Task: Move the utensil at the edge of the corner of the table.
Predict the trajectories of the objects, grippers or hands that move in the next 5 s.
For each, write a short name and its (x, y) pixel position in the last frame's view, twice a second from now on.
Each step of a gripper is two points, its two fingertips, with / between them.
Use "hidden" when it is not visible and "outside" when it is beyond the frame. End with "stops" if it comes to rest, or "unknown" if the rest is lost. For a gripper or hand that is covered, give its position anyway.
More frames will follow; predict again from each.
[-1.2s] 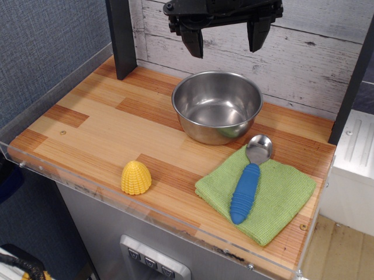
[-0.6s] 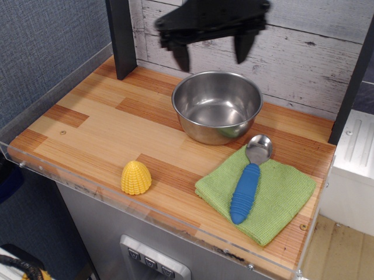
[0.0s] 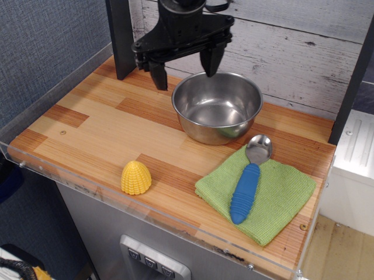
stainless steel bowl: (217, 107) (217, 107) (217, 107) (218, 107) (221, 102) (221, 89) (220, 77) (180, 68) (121, 68) (91, 87) (72, 110)
black robot gripper: (163, 90)/(210, 76) (155, 109)/(198, 95) (159, 122)/(196, 110) (169, 129)/(195, 122) (177, 121)/(191, 115) (176, 107)/(189, 101) (175, 92)/(187, 86) (130, 87)/(142, 80) (69, 90)/(82, 83) (39, 111)/(53, 104) (23, 134)/(37, 127)

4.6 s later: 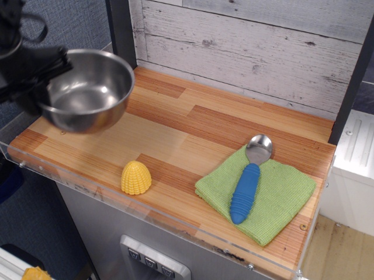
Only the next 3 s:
stainless steel bowl: (85, 91) (72, 112) (68, 120) (65, 126) stops
black robot gripper: (33, 115)/(47, 108) (23, 136)/(37, 128) (21, 145)/(36, 138) (19, 155)/(38, 144) (12, 153)/(50, 132) (8, 131)/(57, 106) (9, 100)/(58, 78)

